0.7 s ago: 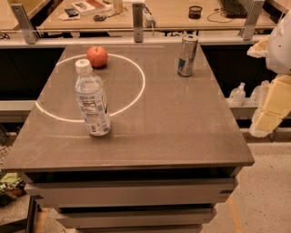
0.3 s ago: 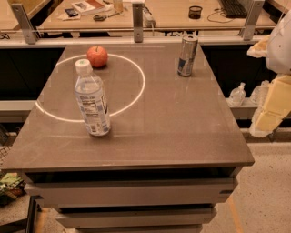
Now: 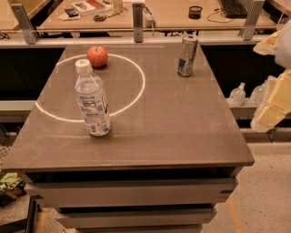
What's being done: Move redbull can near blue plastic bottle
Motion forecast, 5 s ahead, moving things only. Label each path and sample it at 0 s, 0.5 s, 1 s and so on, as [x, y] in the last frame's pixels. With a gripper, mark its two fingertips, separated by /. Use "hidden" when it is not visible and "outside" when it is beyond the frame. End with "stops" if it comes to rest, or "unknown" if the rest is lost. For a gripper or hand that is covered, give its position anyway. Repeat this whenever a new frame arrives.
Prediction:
robot gripper: [256, 128]/[256, 49] [254, 132]/[264, 66] [248, 137]/[267, 79] [241, 139]/[268, 90] [236, 131]/[268, 88] [228, 116]/[265, 74] [216, 93]/[257, 57] [205, 78]/[248, 46] [198, 73]/[238, 45] [190, 71]/[226, 44] [181, 70]/[213, 43]

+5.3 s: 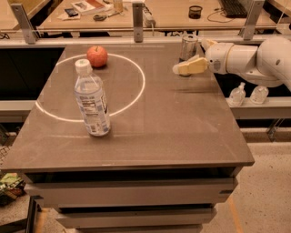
redbull can: [187, 56] [187, 56] [187, 56] [187, 56] [187, 55] [176, 67] [169, 75] [163, 80] [156, 85] [144, 93] [133, 100]
robot gripper: [176, 69]/[204, 43] [172, 65]/[196, 41] [172, 56]/[189, 42] [177, 52]/[186, 44] [177, 50]/[187, 43] [166, 66]/[175, 53] [158, 76]/[167, 60] [151, 82]/[160, 64] [145, 88]/[153, 69] [133, 95]/[141, 76] [120, 103]/[129, 82]

